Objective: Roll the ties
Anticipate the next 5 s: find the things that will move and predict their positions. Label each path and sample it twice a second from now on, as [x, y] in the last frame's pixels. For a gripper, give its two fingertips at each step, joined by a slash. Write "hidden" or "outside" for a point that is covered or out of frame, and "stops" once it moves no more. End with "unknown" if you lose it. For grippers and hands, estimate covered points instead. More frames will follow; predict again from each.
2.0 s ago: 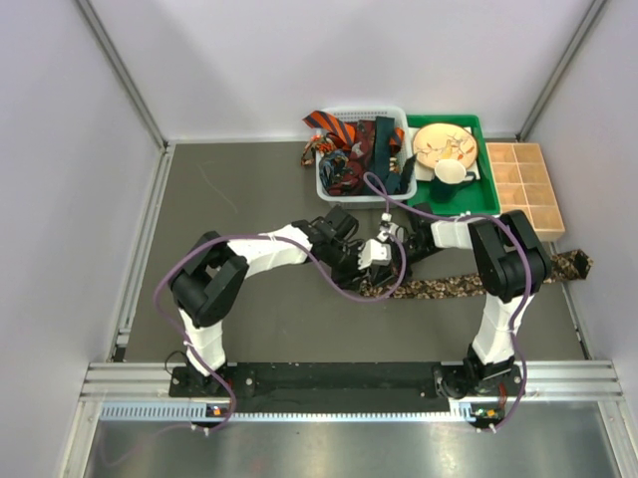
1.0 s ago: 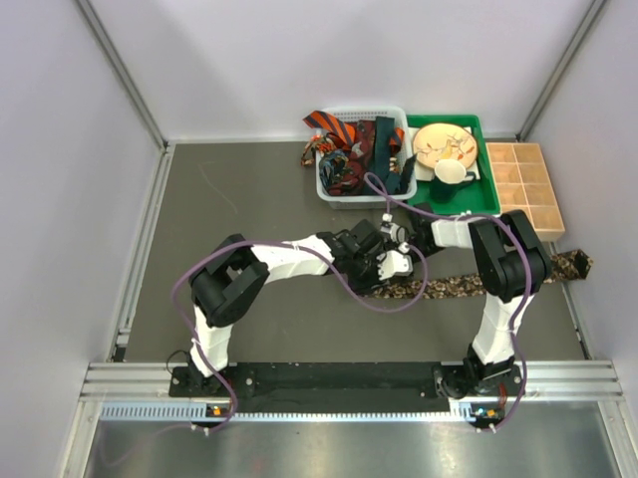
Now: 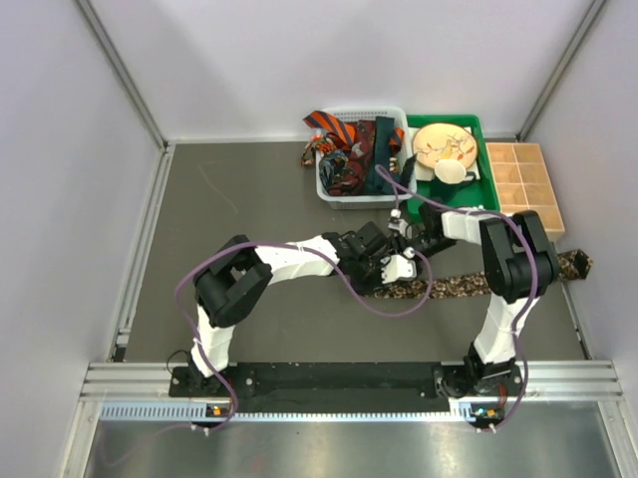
robot's left gripper: [371, 288]/[372, 295] [371, 284]/[372, 300] [359, 273]/[363, 298] [376, 274]/[378, 298] [375, 286]/[376, 292] [368, 286]/[369, 292] [366, 287]/[367, 292] [366, 287]/[366, 293] [354, 283]/[354, 302] [360, 278]/[363, 301] [364, 285]/[364, 292]

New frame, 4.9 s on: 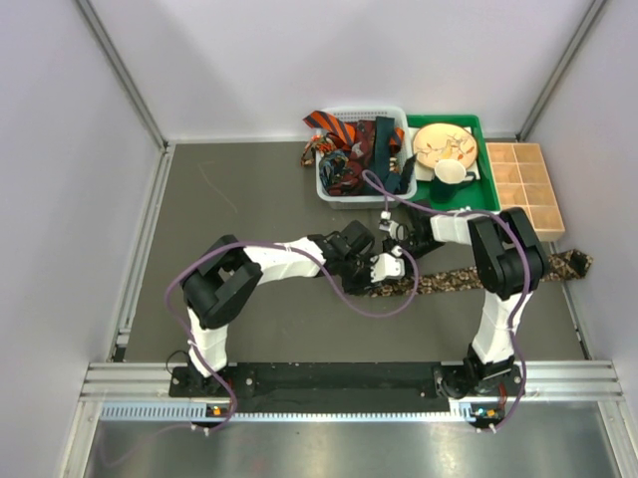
robot's left gripper: [365, 284]/[365, 293] [360, 282]/[359, 292] [355, 282]/[355, 293] [353, 280]/[353, 292] [342, 277]/[344, 297] [350, 282]/[350, 293] [364, 282]/[366, 292] [367, 281]/[369, 293] [367, 283]/[368, 290] [366, 283]/[366, 290] [360, 281]/[359, 289]

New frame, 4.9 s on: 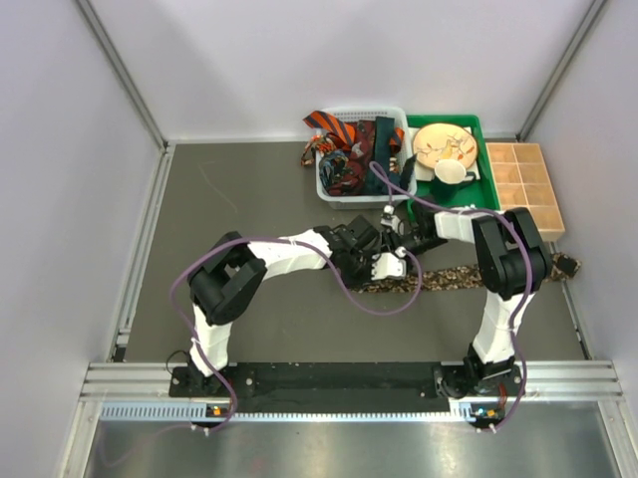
robot's left gripper: [361, 281]/[360, 289] [356, 281]/[355, 289] [355, 281]/[354, 289] [345, 275]/[344, 296] [340, 267]/[340, 298] [366, 269]/[365, 293] [359, 279]/[359, 286] [338, 264]/[341, 293] [348, 258]/[350, 289] [352, 268]/[350, 294] [355, 271]/[354, 294]
robot's right gripper: [369, 278]/[373, 281] [361, 278]/[364, 280] [358, 279]/[358, 279] [359, 282]/[359, 282] stops

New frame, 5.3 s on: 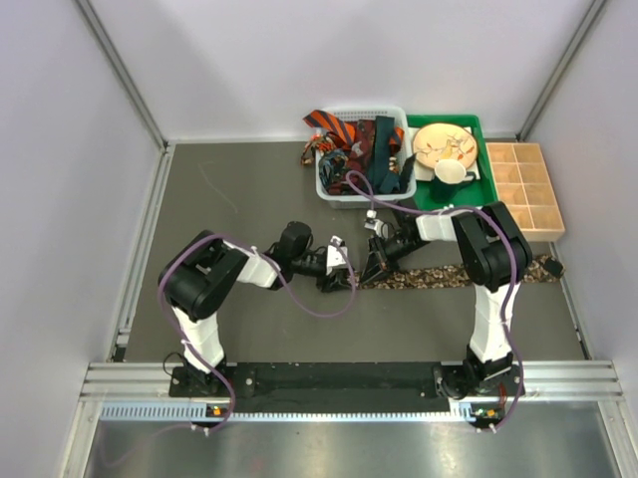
robot's left gripper: [355, 271]/[355, 287] [359, 276]/[359, 285] [359, 277]/[358, 285] [356, 276]/[356, 285] [356, 276]/[355, 285] [353, 276]/[354, 284] [352, 275]/[353, 284] [352, 275]/[353, 284] [346, 270]/[348, 291] [342, 265]/[346, 293] [358, 268]/[361, 289]
robot's right gripper: [361, 284]/[361, 284] [361, 283]/[361, 283] [379, 276]/[382, 277] [404, 267]/[407, 267] [407, 275]/[410, 274] [383, 259]/[387, 260] [361, 274]/[365, 276] stops

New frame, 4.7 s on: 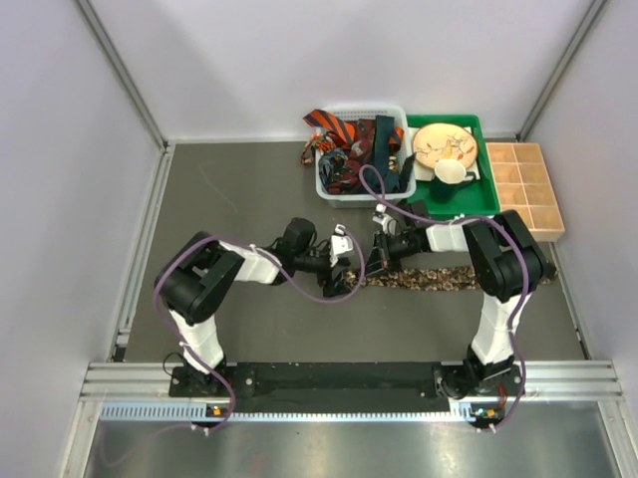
robot's left gripper: [352, 266]/[355, 291] [359, 273]/[360, 283] [358, 276]/[358, 282] [357, 274]/[358, 281] [356, 272]/[358, 279] [357, 273]/[358, 279] [357, 273]/[358, 280] [344, 264]/[349, 292] [356, 270]/[358, 291] [360, 272]/[360, 282] [360, 273]/[360, 283]
robot's right gripper: [360, 276]/[360, 276] [360, 277]/[360, 277] [370, 270]/[370, 270] [375, 276]/[375, 276] [374, 277]/[375, 277] [364, 273]/[369, 275] [362, 279]/[362, 279] [364, 282]/[364, 282] [364, 282]/[364, 282] [365, 282]/[365, 282] [370, 271]/[374, 273]

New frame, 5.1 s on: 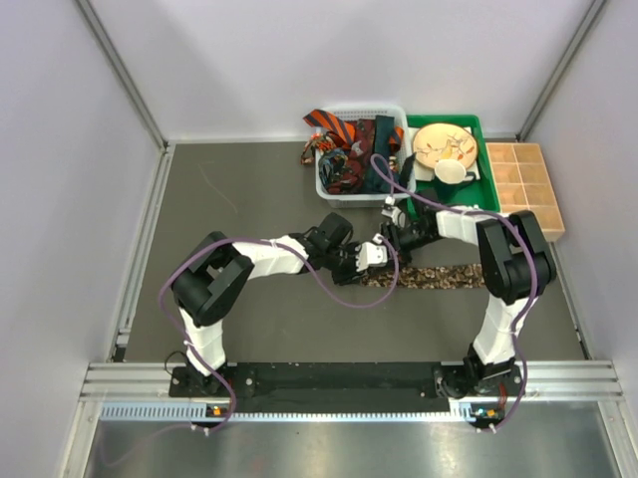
robot's left gripper: [359, 272]/[360, 282] [360, 273]/[361, 283] [345, 258]/[350, 286] [362, 255]/[363, 284] [373, 261]/[373, 290] [372, 275]/[372, 284] [372, 276]/[371, 283] [371, 275]/[372, 282] [363, 262]/[366, 283] [370, 267]/[373, 288] [377, 271]/[378, 277]
robot's right gripper: [367, 269]/[372, 272] [366, 277]/[366, 277] [372, 279]/[372, 279] [375, 280]/[375, 280] [376, 280]/[376, 280] [376, 280]/[376, 280] [378, 271]/[383, 272] [376, 275]/[379, 275] [382, 276]/[382, 276] stops

